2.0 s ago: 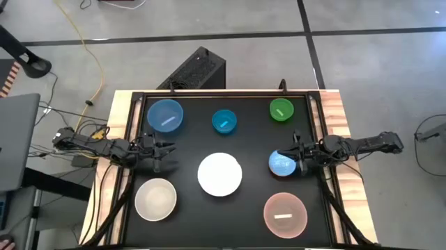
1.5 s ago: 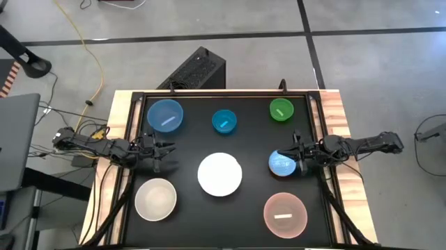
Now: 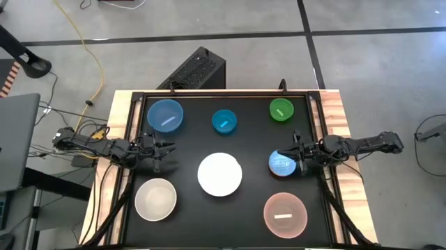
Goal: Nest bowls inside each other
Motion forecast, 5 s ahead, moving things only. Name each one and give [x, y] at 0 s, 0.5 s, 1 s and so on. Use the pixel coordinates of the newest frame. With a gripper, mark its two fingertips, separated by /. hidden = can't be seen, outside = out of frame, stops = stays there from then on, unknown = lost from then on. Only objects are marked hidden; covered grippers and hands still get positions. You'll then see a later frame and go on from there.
pink translucent bowl: [285, 215] [285, 215] [285, 215] [285, 215] [285, 215] [284, 218] [283, 221] [257, 203] [221, 172] stops
left gripper: [175, 148]/[175, 144] [173, 144]/[173, 139] [171, 140]/[170, 135] [173, 137]/[171, 132] [175, 141]/[174, 137] stops
right gripper: [277, 153]/[277, 151] [279, 149]/[279, 146] [274, 149]/[273, 145] [277, 185]/[273, 177] [286, 203]/[288, 192] [286, 203]/[288, 196] [286, 203]/[287, 199] [268, 187]/[270, 185] [231, 157]/[233, 154] [229, 158]/[231, 156] [227, 160]/[232, 155]

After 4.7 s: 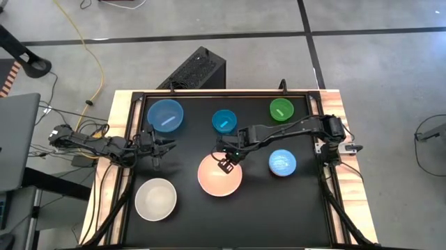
large blue translucent bowl: [165, 116] [165, 116] [165, 116] [165, 116] [165, 116] [165, 116] [165, 116] [165, 116] [170, 120] [191, 137] [218, 165]
left gripper: [176, 144]/[175, 140] [176, 144]/[175, 140] [176, 144]/[175, 140] [176, 144]/[175, 140] [176, 144]/[175, 140] [173, 139]/[173, 134] [169, 133]/[171, 126] [165, 131]/[170, 124] [168, 135]/[170, 131] [178, 153]/[180, 150] [203, 178]/[204, 175]
right gripper: [228, 159]/[230, 156] [227, 160]/[233, 154] [229, 154]/[236, 148] [231, 157]/[237, 150] [231, 157]/[237, 151] [229, 158]/[235, 151] [228, 163]/[232, 156] [233, 172]/[236, 165] [235, 173]/[236, 166] [241, 172]/[240, 166] [253, 153]/[253, 150]

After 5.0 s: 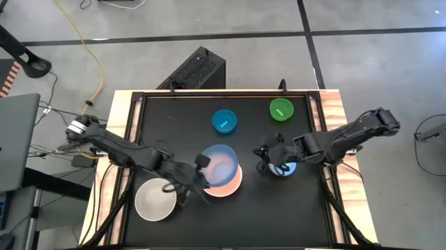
left gripper: [203, 178]/[204, 175] [205, 184]/[206, 181] [203, 182]/[205, 179] [203, 183]/[206, 180] [199, 184]/[205, 178] [197, 184]/[201, 179] [208, 188]/[208, 186] [203, 196]/[203, 194] [201, 183]/[201, 181] [207, 170]/[207, 168] [210, 174]/[210, 172]
right gripper: [253, 153]/[253, 150] [253, 162]/[253, 159] [252, 161]/[252, 158] [252, 161]/[252, 158] [252, 161]/[252, 158] [249, 162]/[249, 160] [242, 169]/[242, 167] [240, 169]/[240, 167] [232, 178]/[232, 176] [229, 177]/[229, 175] [231, 180]/[231, 178]

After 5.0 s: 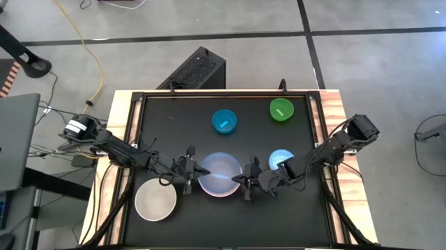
beige bowl: [155, 199] [155, 199] [155, 199] [155, 199] [159, 198] [176, 190] [203, 175] [217, 172] [215, 171] [218, 173] [218, 173]
left gripper: [210, 174]/[210, 172] [202, 172]/[202, 169] [154, 179]/[160, 174] [153, 186]/[157, 177] [158, 183]/[159, 178] [177, 171]/[178, 168] [206, 156]/[207, 153] [217, 155]/[218, 152] [215, 153]/[216, 151] [215, 156]/[217, 152] [211, 162]/[213, 158]
right gripper: [231, 180]/[231, 178] [232, 176]/[232, 174] [232, 181]/[232, 179] [233, 182]/[233, 180] [233, 181]/[233, 179] [234, 182]/[234, 180] [252, 185]/[252, 183] [257, 186]/[257, 184] [257, 187]/[257, 185] [256, 186]/[256, 184] [245, 179]/[245, 177]

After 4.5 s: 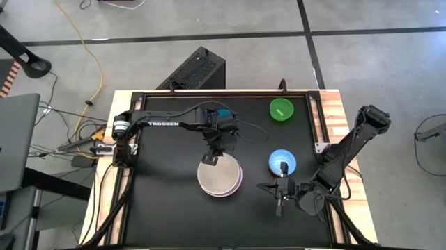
left gripper: [215, 156]/[217, 152] [211, 162]/[213, 158] [208, 167]/[209, 164] [204, 174]/[205, 172] [203, 179]/[204, 177] [202, 177]/[203, 175] [202, 166]/[202, 163] [206, 145]/[205, 141] [204, 129]/[204, 124] stops
right gripper: [256, 186]/[256, 184] [245, 179]/[245, 177] [233, 172]/[233, 169] [231, 167]/[231, 165] [231, 166]/[231, 164] [233, 165]/[233, 163] [236, 161]/[236, 159] [246, 141]/[247, 137] [254, 127]/[254, 121] [266, 136]/[266, 128] [272, 141]/[273, 132]

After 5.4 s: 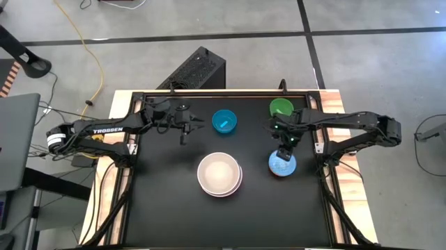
small light blue patterned bowl: [282, 162] [282, 162] [283, 164] [267, 165] [247, 166] [226, 167] [221, 169] stops
right gripper: [282, 148]/[284, 139] [285, 152]/[287, 142] [284, 154]/[285, 149] [269, 155]/[270, 151] [250, 155]/[250, 152] [230, 156]/[231, 153] [225, 158]/[226, 155] [224, 160]/[225, 155] [224, 160]/[226, 153] [229, 147]/[230, 140] [233, 110]/[236, 104]

